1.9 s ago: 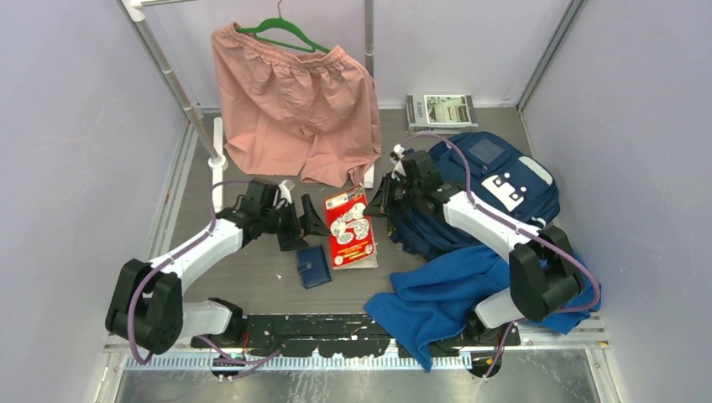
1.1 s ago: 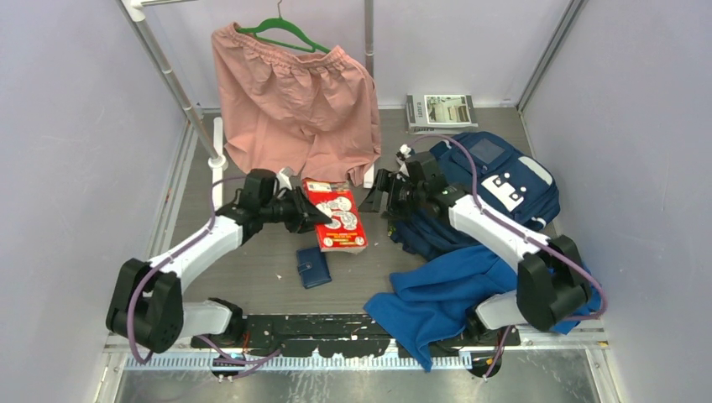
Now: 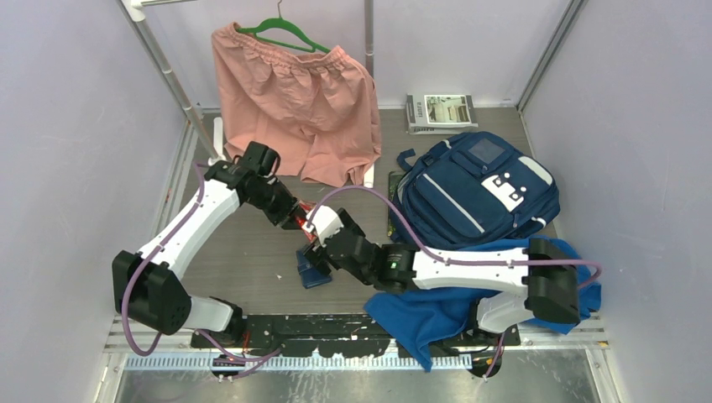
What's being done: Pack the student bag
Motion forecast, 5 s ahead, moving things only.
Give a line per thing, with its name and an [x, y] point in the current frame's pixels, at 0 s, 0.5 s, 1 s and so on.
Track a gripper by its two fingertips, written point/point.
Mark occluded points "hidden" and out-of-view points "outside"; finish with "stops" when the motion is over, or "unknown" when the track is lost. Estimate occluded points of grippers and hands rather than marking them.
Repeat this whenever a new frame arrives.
red paperback book: [311, 224] [309, 226] [354, 198] [340, 198] [334, 200] [331, 198] [323, 199] [315, 200] [316, 203] [349, 204] [383, 202]
navy blue backpack: [474, 195] [474, 195] [474, 195] [474, 195] [474, 195] [474, 195] [474, 195] [474, 195] [474, 195] [456, 201] [442, 203]
robot's left gripper: [309, 227]/[313, 224] [309, 231]/[319, 218] [289, 215]/[312, 201] [307, 223]/[317, 212] [313, 211]/[313, 204] [302, 201]/[302, 198] [293, 203]/[295, 200] [293, 207]/[294, 204] [299, 210]/[301, 208] [335, 212]/[337, 210] [371, 214]/[373, 211]
robot's right gripper: [314, 250]/[336, 226] [323, 237]/[328, 233] [365, 204]/[369, 203] [360, 205]/[360, 206] [357, 203]/[356, 205] [354, 178]/[360, 185] [415, 226]/[432, 225] [415, 234]/[434, 230] [429, 224]/[429, 224] [414, 197]/[414, 197] [402, 191]/[402, 191]

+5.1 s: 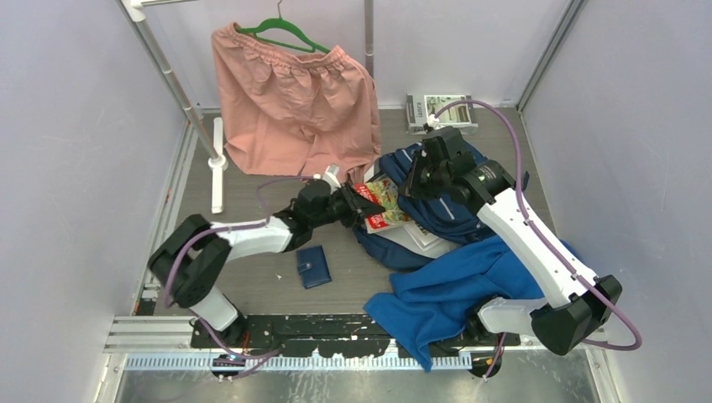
red paperback book: [392, 201] [427, 205] [430, 209] [431, 209] [431, 209] hidden hidden hidden hidden hidden hidden
navy blue backpack: [439, 204] [438, 204] [438, 204] [437, 204] [443, 203] [449, 201] [452, 200] [469, 193] [484, 193] stops
robot's left gripper: [382, 212]/[384, 210] [420, 208]/[421, 205] [419, 218]/[432, 199] [402, 228]/[424, 212] [355, 231]/[380, 220] [299, 234]/[325, 217] [299, 244]/[324, 227] [321, 247]/[349, 236] [367, 230]/[392, 224] [389, 227]/[396, 226] [396, 225]/[396, 225]
robot's right gripper: [400, 190]/[400, 190] [401, 191]/[401, 191] [410, 187]/[410, 187] [417, 186]/[417, 186] [425, 197]/[426, 197] [374, 225]/[400, 217] [376, 231]/[377, 230] [423, 185]/[423, 185] [451, 188]/[452, 188] stops

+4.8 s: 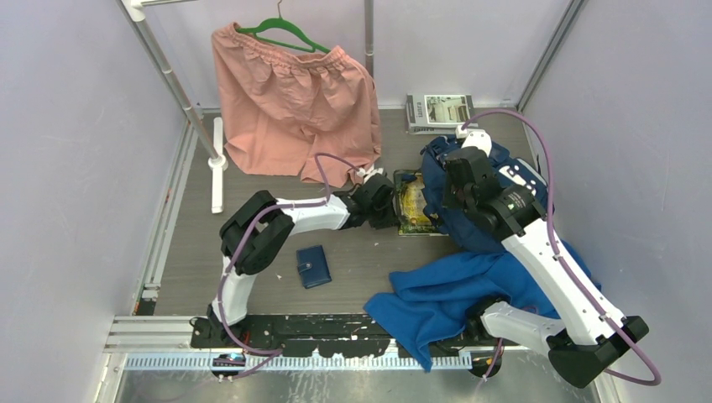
navy blue backpack: [486, 193] [486, 195] [500, 193] [493, 195] stops
robot's left gripper: [398, 224]/[399, 223] [379, 220]/[379, 220] [396, 222]/[412, 223] [393, 226]/[409, 225] [401, 227]/[406, 225] [396, 227]/[397, 227] [345, 226]/[345, 226] [326, 234]/[327, 234] [324, 235]/[324, 235] stops
robot's right gripper: [451, 190]/[452, 190] [451, 194]/[451, 194] [472, 195]/[473, 195] [456, 203]/[470, 208] [457, 202]/[473, 207] [422, 202]/[437, 206] [397, 195]/[408, 197] [401, 208]/[418, 209] [389, 205]/[405, 205] [397, 214]/[397, 214] [390, 219]/[390, 219]

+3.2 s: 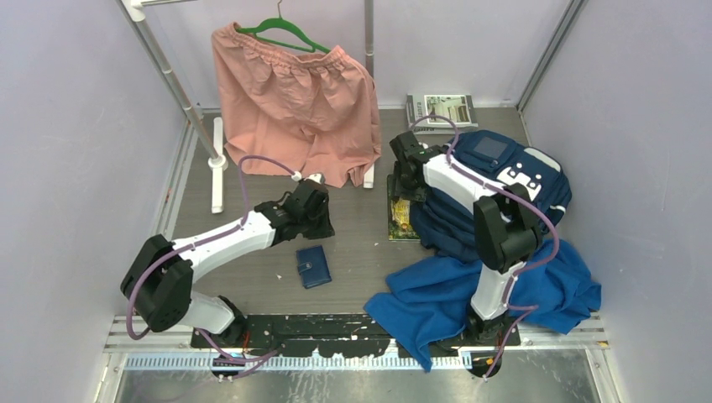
robot's left gripper: [332, 232]/[333, 232] [324, 234]/[325, 234] [320, 234]/[321, 234] [318, 233]/[319, 233] [318, 233]/[319, 233] [316, 233]/[317, 233] [321, 238]/[322, 238] stops
robot's right gripper: [397, 202]/[411, 203] [402, 206]/[419, 207] [392, 217]/[402, 215] [395, 214]/[395, 214] [380, 224]/[380, 224] [392, 227]/[413, 225] [392, 240]/[410, 232] [394, 239]/[408, 228] [396, 235]/[406, 227] [400, 232]/[401, 231] [399, 233]/[399, 233]

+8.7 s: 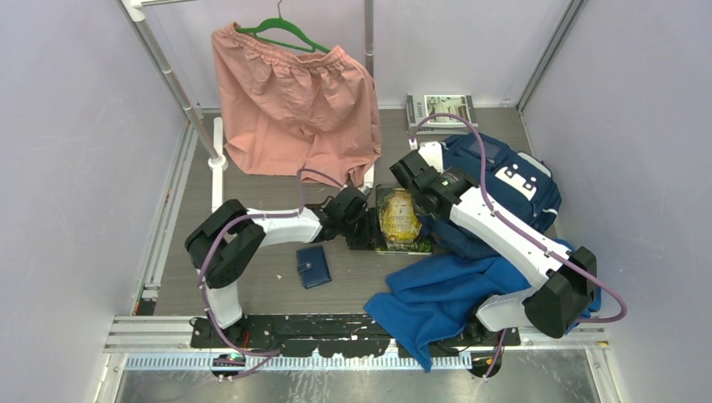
navy blue backpack: [491, 196] [491, 196] [491, 196] [492, 196] [495, 196] [497, 196] [499, 196] [501, 196] stops
robot's left gripper: [374, 248]/[386, 246] [381, 248]/[383, 248] [374, 244]/[374, 244] [351, 239]/[352, 239] [383, 229]/[399, 233] [408, 218]/[426, 224] [427, 228]/[442, 241] [444, 236]/[454, 247] [420, 244]/[430, 253] [432, 242]/[441, 255] [445, 241]/[453, 255]
robot's right gripper: [430, 205]/[431, 205] [430, 206]/[431, 206] [430, 207]/[431, 207] [438, 206]/[439, 206] [457, 199]/[458, 199] [463, 198]/[464, 198] [464, 198]/[465, 199] [467, 199]/[468, 199] [468, 199]/[469, 199] [467, 199]/[468, 200] [478, 206]/[479, 206]

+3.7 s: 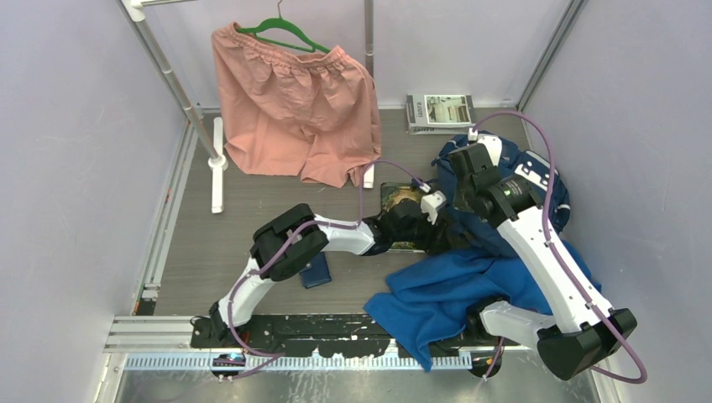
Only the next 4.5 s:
green and gold book: [407, 217] [407, 217] [407, 217] [401, 216] [388, 214] [383, 217] [381, 219] [379, 221] [376, 225] [373, 229]
robot's left gripper: [439, 237]/[450, 247] [410, 246]/[422, 256] [445, 240]/[452, 254] [439, 241]/[448, 253] [399, 255]/[409, 266] [345, 254]/[361, 263] [315, 234]/[340, 233] [312, 245]/[337, 242] [313, 249]/[339, 247] [317, 252]/[342, 249]
robot's right gripper: [468, 199]/[469, 199] [467, 199]/[468, 199] [470, 201]/[471, 201] [478, 206]/[479, 207] [473, 207]/[474, 207] [441, 220]/[467, 222] [387, 176]/[413, 180] [388, 188]/[412, 193] [392, 188]/[415, 193] [381, 209]/[405, 212]

